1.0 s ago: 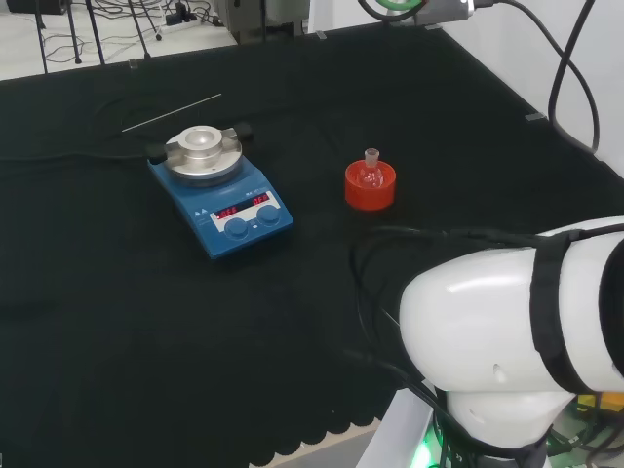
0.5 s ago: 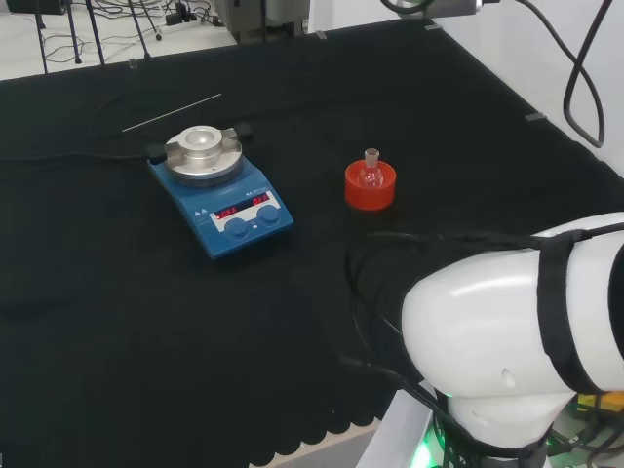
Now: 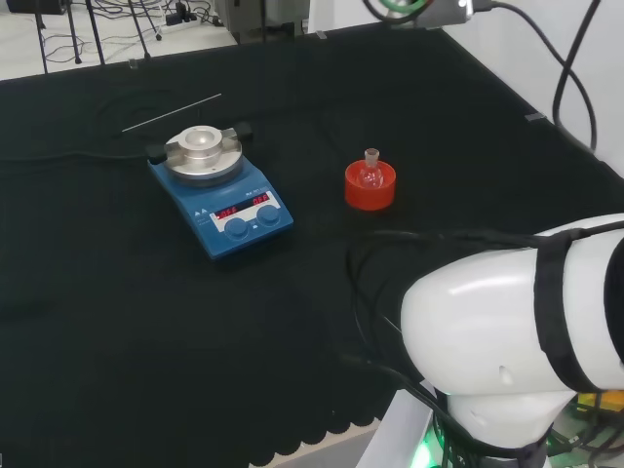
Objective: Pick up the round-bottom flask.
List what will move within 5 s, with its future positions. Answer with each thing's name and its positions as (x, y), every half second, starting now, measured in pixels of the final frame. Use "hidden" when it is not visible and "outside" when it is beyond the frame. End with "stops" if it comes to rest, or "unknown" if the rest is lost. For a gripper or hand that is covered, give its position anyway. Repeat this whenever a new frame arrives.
robot's hand: outside outside (344, 19) (352, 56) (354, 92) (370, 136) (374, 139) (390, 143) (385, 150) (372, 153) (372, 155)

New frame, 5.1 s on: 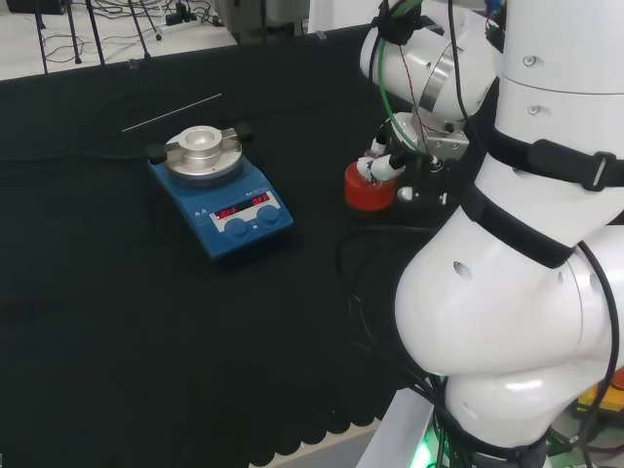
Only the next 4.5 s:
robot's hand: (372, 155) (372, 155) (373, 155) (369, 152) (362, 149) (351, 157) (349, 166) (350, 168) (354, 162) (365, 146)

